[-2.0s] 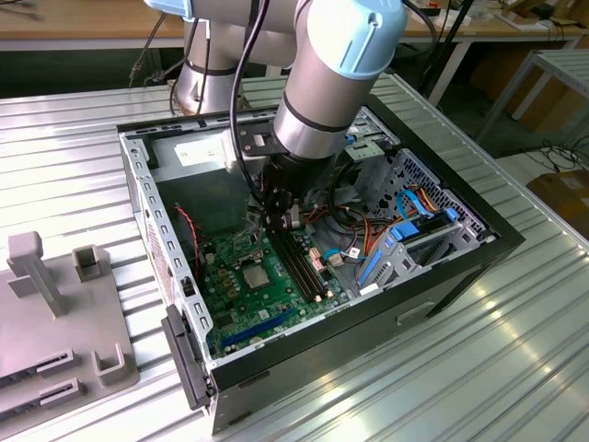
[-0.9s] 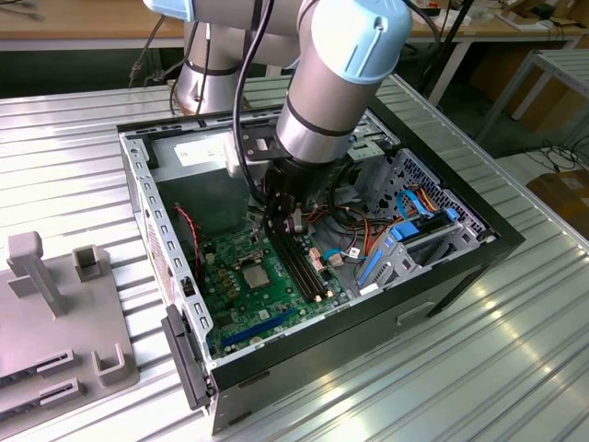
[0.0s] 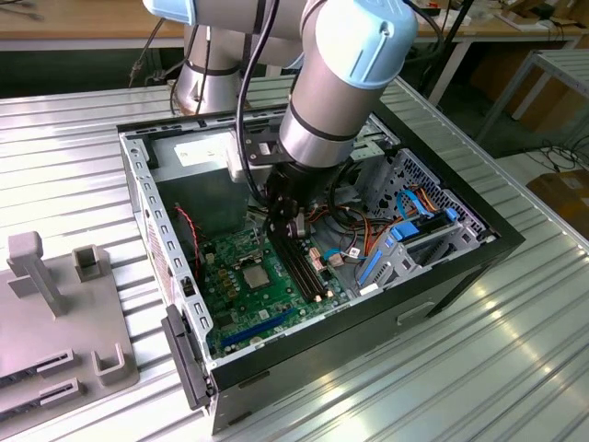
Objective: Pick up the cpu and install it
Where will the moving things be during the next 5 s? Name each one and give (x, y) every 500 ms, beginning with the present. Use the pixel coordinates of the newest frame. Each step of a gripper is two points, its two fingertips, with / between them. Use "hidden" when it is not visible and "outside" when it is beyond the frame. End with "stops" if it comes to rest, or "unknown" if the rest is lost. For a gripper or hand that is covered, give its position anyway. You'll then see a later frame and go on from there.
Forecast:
metal CPU socket load plate: (246, 247) (247, 250) (248, 256) (253, 268) (255, 275) stops

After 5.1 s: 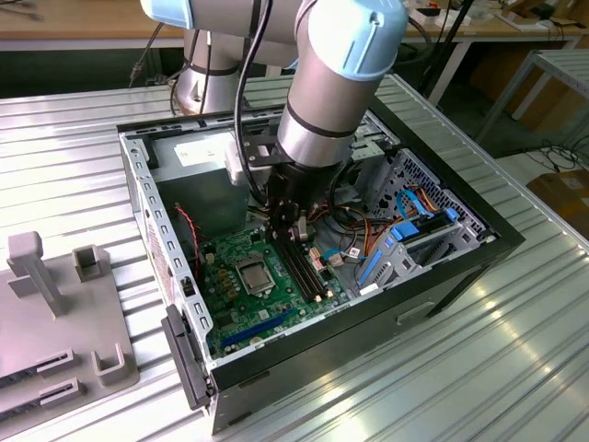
gripper: (271, 241)/(272, 242) (267, 248)/(267, 248) (265, 251)/(265, 252) (265, 251)/(265, 252) (265, 251)/(265, 252) (267, 251)/(267, 251) (278, 246)/(278, 246) (277, 239)/(277, 240) (274, 232)/(274, 232) (272, 227)/(272, 227) (271, 223)/(271, 224)

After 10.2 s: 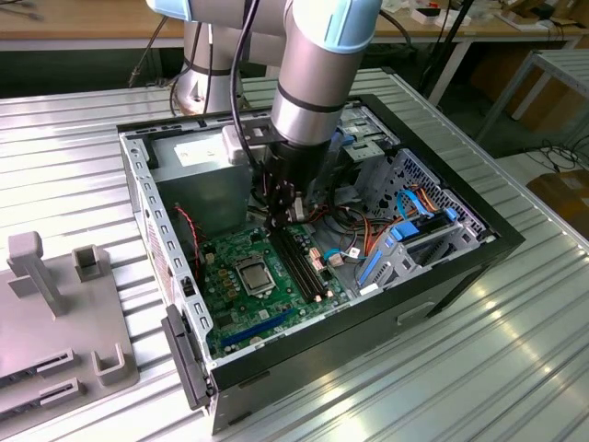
thin metal socket lever: (263, 244) (264, 245) (264, 246) (265, 248) (266, 249) (266, 250) (267, 252) stops
gripper: (272, 231)/(273, 231) (274, 233)/(274, 234) (275, 236)/(275, 236) (277, 240)/(278, 240) (279, 242)/(279, 243) (280, 245)/(280, 245) (282, 248)/(282, 248) stops

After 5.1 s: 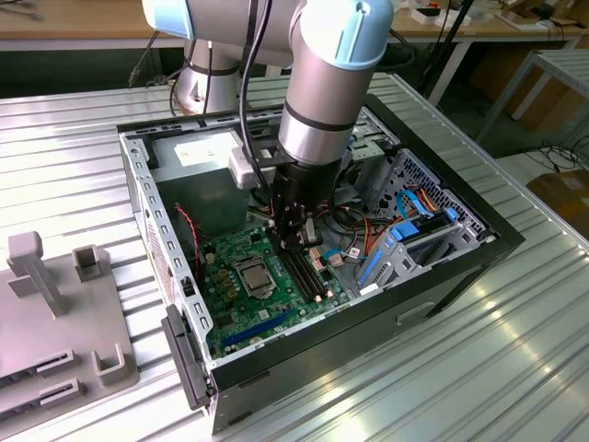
gripper: (281, 252)/(281, 252) (279, 253)/(279, 253) (279, 255)/(279, 256) (281, 259)/(281, 259) (283, 269)/(283, 269) stops

